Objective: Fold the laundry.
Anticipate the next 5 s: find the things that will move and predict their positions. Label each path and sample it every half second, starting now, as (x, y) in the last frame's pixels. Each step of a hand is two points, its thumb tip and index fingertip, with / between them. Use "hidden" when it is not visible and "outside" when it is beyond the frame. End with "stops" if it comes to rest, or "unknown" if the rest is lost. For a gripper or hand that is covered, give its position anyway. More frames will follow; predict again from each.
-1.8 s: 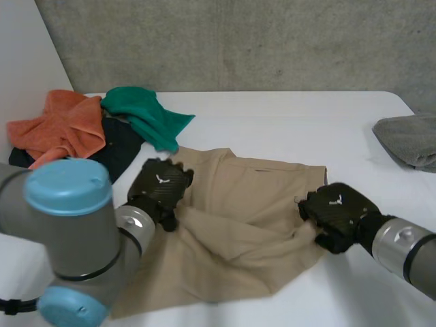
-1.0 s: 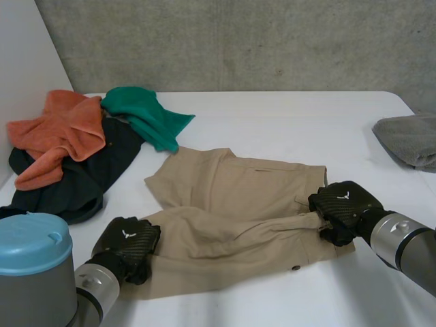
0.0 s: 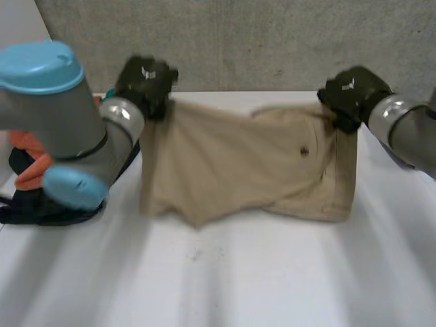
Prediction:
khaki shorts: (245, 162) (245, 17) (238, 165) (244, 226) (243, 242) (242, 243) (240, 240) (238, 238) stops
left robot hand: (166, 110)/(173, 89) (151, 29)/(155, 7) (164, 208)/(171, 191) (145, 272)/(176, 209) (168, 198)/(189, 162) (186, 177)/(199, 159) (177, 171)/(189, 152) (166, 170)/(179, 148) (166, 189)/(178, 170) (157, 187)/(169, 166) (154, 186)/(166, 163)
right robot hand: (337, 123)/(323, 101) (352, 31)/(344, 5) (326, 191)/(311, 171) (348, 258)/(330, 239) (351, 267)/(328, 244) stops

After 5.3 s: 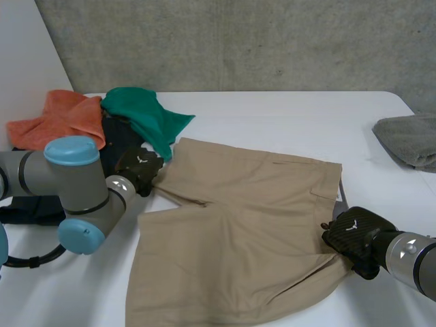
khaki shorts: (236, 237) (237, 230) (238, 222) (243, 206) (255, 176) (253, 174) (250, 172) (247, 174) (242, 182) (239, 187) (239, 187)
left robot hand: (150, 188)/(159, 170) (156, 224)/(167, 202) (162, 259)/(176, 234) (173, 240)/(188, 207) (191, 138)/(206, 89) (185, 150)/(200, 96) (179, 162)/(193, 102) (182, 177)/(196, 117) (199, 198)/(213, 144) (203, 186)/(223, 133) (223, 177)/(270, 106)
right robot hand: (350, 264)/(326, 238) (345, 248)/(326, 221) (340, 232)/(327, 204) (337, 205)/(327, 172) (337, 162)/(326, 116) (295, 176)/(278, 141) (253, 190)/(231, 166) (237, 200)/(214, 177) (258, 202)/(243, 167) (284, 181)/(264, 132) (260, 240)/(232, 185)

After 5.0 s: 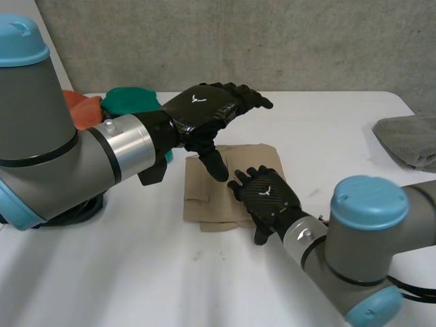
khaki shorts: (239, 187) (238, 187) (244, 163) (309, 147) (373, 130) (413, 122) (413, 127) (412, 132) stops
black shorts: (72, 172) (72, 172) (72, 172) (72, 172) (72, 172) (72, 172) (72, 172) (72, 172) (72, 172) (77, 121) (124, 136)
left robot hand: (223, 177)/(270, 106) (223, 180)/(268, 108) (218, 182)/(264, 111) (219, 181)/(265, 109) (219, 180)/(265, 107) (219, 182)/(266, 110) (182, 146)/(213, 73) (146, 109)/(159, 37) (84, 202)/(106, 165) (65, 72)/(78, 50) (89, 83)/(105, 56)
right robot hand: (260, 240)/(232, 185) (258, 221)/(233, 170) (270, 167)/(255, 138) outside outside outside outside (409, 72)/(416, 3) (335, 184)/(305, 128) (326, 209)/(293, 154) (320, 216)/(289, 161)

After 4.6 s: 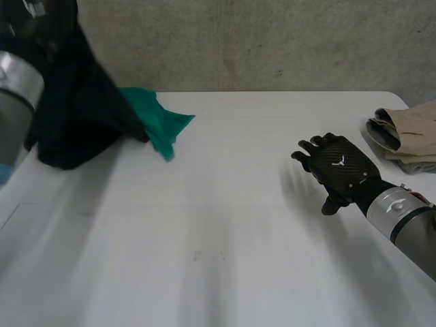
black shorts: (78, 109) (136, 143) (194, 178) (224, 194) (234, 197) (239, 198) (236, 196) (241, 195) (246, 189) (247, 184) (246, 187)
left robot hand: (63, 40)/(74, 19) (95, 94)/(113, 65) (127, 149)/(152, 111) (141, 186)/(155, 153) (203, 179)/(223, 142) (215, 180)/(242, 126) (151, 200)/(169, 152) (164, 188)/(178, 160) (175, 143)/(187, 117) (176, 116)/(187, 91) (188, 110)/(200, 83)
right robot hand: (327, 211)/(294, 155) (319, 218)/(288, 162) (311, 225)/(282, 170) (302, 225)/(280, 175) (314, 205)/(296, 155) (310, 194)/(290, 134) (270, 195)/(246, 145) (256, 197)/(237, 168) (282, 205)/(256, 167) (307, 183)/(275, 128) (279, 166)/(257, 124)

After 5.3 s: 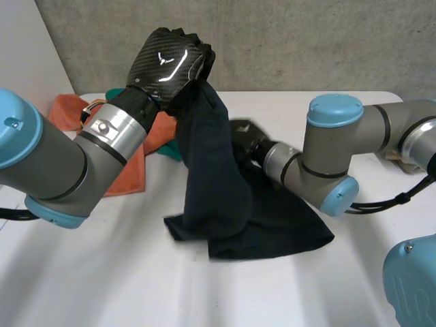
black shorts: (238, 187) (272, 170) (262, 217) (262, 217) (265, 205) (269, 186) (273, 167) (280, 178) (287, 195) (290, 194) (290, 179)
left robot hand: (196, 93)/(208, 67) (198, 104)/(210, 83) (166, 183)/(183, 138) (171, 191)/(181, 143) (191, 194)/(200, 145) (221, 194)/(233, 145) (250, 194)/(265, 145) (234, 197)/(251, 148) (205, 200)/(224, 151) (197, 199)/(215, 153) (202, 196)/(218, 155)
right robot hand: (237, 162)/(221, 138) (303, 162)/(286, 136) (271, 228)/(235, 187) (248, 189)/(218, 159) (262, 178)/(238, 148) (302, 184)/(280, 147) (341, 191)/(323, 147) (342, 222)/(321, 169) (334, 259)/(307, 197) (332, 244)/(304, 187) (333, 195)/(310, 151)

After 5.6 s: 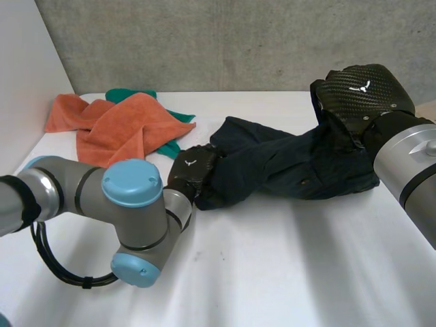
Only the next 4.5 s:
black shorts: (290, 162) (287, 163) (284, 163) (278, 145) (266, 97) (254, 50) (248, 96) (243, 166) (238, 222) (238, 222)
left robot hand: (208, 191)/(221, 157) (206, 186)/(217, 156) (205, 181)/(213, 155) (195, 151)/(202, 130) (171, 83)/(178, 71) (147, 16)/(155, 12) (157, 67)/(166, 59) (177, 149)/(187, 132) (189, 212)/(200, 189) (171, 199)/(184, 178)
right robot hand: (334, 136)/(317, 109) (327, 138)/(309, 110) (320, 139)/(302, 112) (320, 119)/(304, 95) (333, 69)/(320, 52) (345, 18)/(336, 9) (342, 78)/(331, 66) (334, 165)/(321, 148) (329, 236)/(314, 214) (330, 239)/(315, 218)

